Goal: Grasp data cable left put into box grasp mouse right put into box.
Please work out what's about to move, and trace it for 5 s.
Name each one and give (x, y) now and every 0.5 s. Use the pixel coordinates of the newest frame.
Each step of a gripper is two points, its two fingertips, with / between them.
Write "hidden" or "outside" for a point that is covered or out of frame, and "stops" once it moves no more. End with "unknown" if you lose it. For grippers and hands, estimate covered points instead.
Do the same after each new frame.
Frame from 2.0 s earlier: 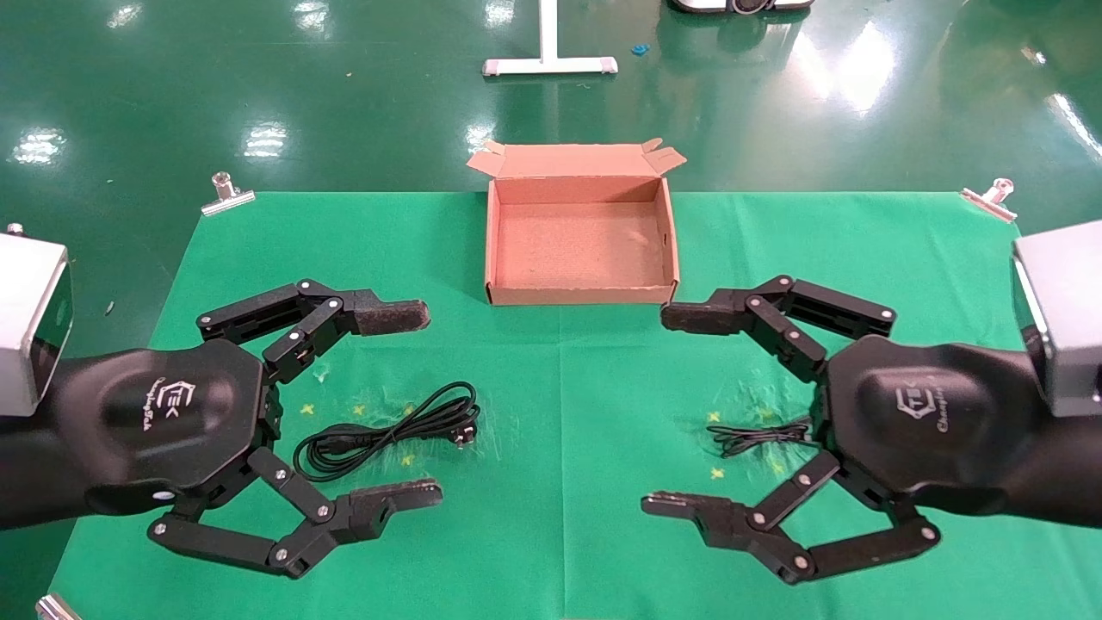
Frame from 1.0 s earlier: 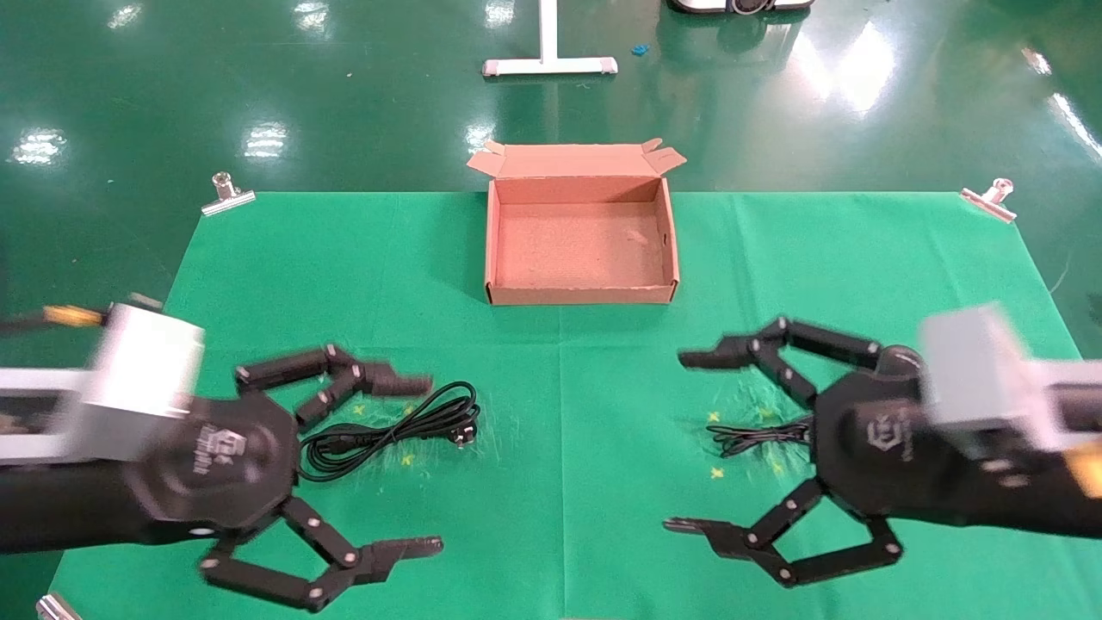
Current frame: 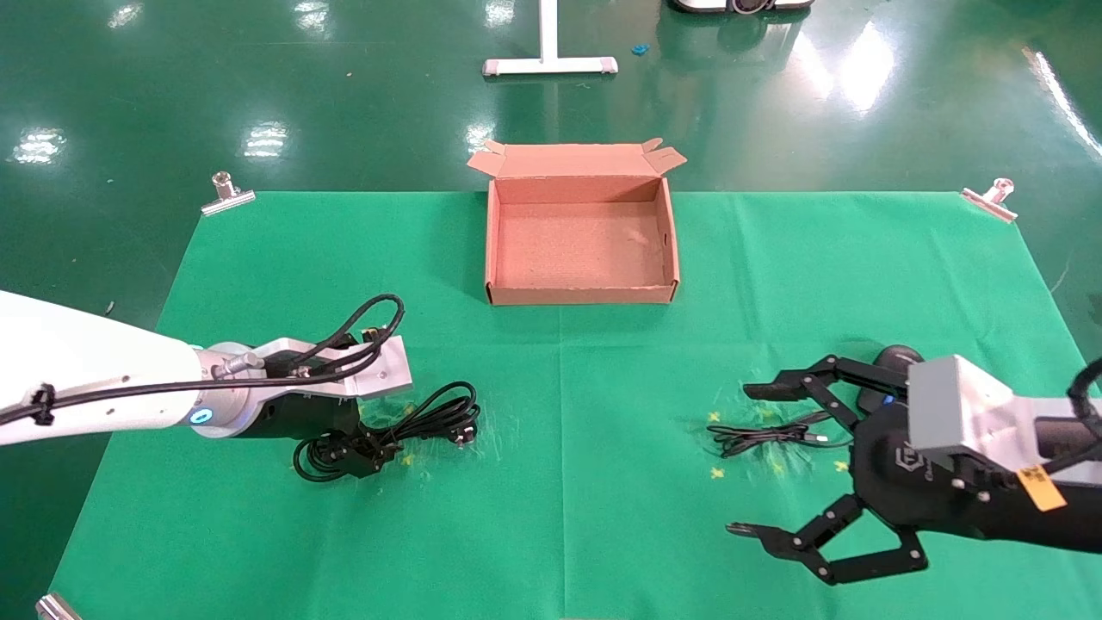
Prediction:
black coiled cable: (389, 432) (389, 432) (389, 432) (389, 432) (389, 432) (389, 428) (388, 417) (389, 413) (453, 344) (555, 249) (588, 229)
black wired mouse: (887, 381) (887, 381) (887, 381) (887, 381) (887, 381) (887, 381) (887, 381) (882, 388) (879, 388) (901, 382) (876, 358)
robot's left gripper: (390, 446)/(382, 379) (394, 447)/(384, 381) (394, 447)/(385, 380) (394, 447)/(385, 380) (394, 446)/(385, 381) (397, 441)/(389, 387) (398, 428)/(394, 400) (399, 418)/(398, 407) (451, 360)/(449, 350) (567, 254)/(566, 245) (584, 236)/(584, 226)
robot's right gripper: (748, 513)/(759, 410) (763, 528)/(771, 430) (784, 495)/(799, 420) (769, 471)/(793, 407) (766, 469)/(791, 407) (766, 465)/(787, 412) (767, 452)/(778, 423) (769, 441)/(773, 432) (791, 376)/(792, 372) (879, 313)/(882, 309) (963, 278)/(966, 274)

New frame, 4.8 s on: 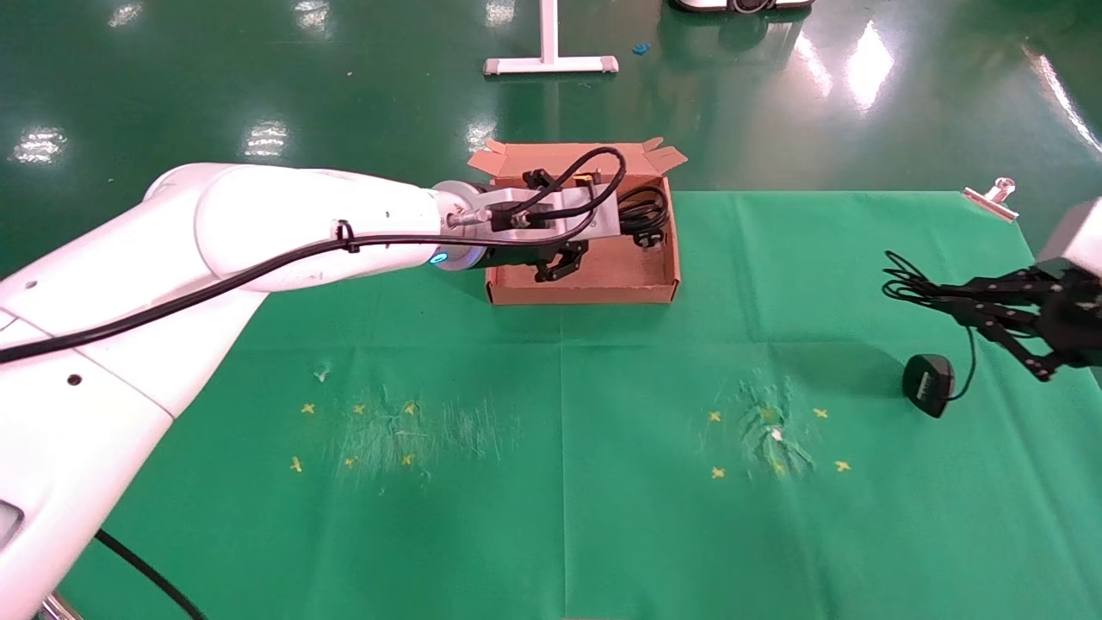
black coiled cable: (591, 222) (585, 238) (580, 254) (577, 263) stops
black wired mouse: (928, 379) (798, 326) (667, 273) (580, 245) (558, 255) (540, 264) stops
robot's left gripper: (584, 238)/(583, 229) (558, 223)/(556, 207) (413, 199)/(399, 162) (396, 214)/(370, 155) (393, 219)/(364, 152) (395, 219)/(366, 152) (395, 219)/(366, 152) (395, 219)/(366, 152) (395, 219)/(366, 152) (412, 271)/(382, 208) (449, 351)/(421, 288)
robot's right gripper: (941, 301)/(944, 298) (945, 213)/(948, 209) (748, 116)/(751, 111) (575, 141)/(576, 137) (592, 178)/(593, 173) (587, 200)/(595, 182) (586, 276)/(606, 233) (592, 337)/(622, 269) (619, 396)/(645, 302) (669, 473)/(681, 338) (674, 482)/(685, 341)

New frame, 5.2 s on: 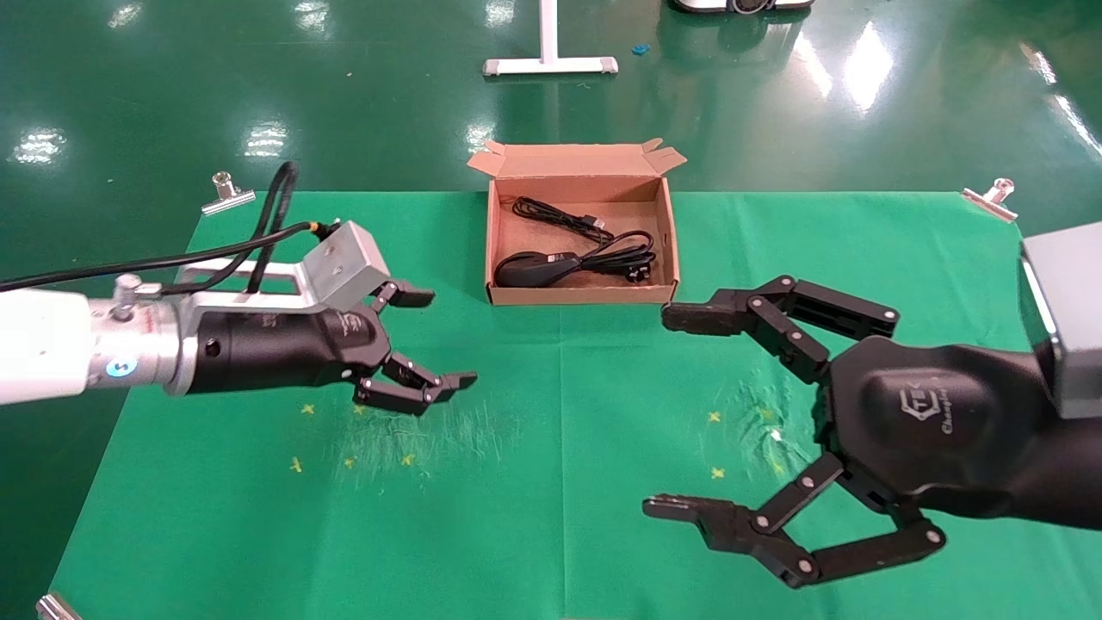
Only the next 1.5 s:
robot's left gripper: (462, 375)/(435, 309) (478, 421)/(455, 337) (438, 468)/(427, 339) (410, 489)/(405, 339)

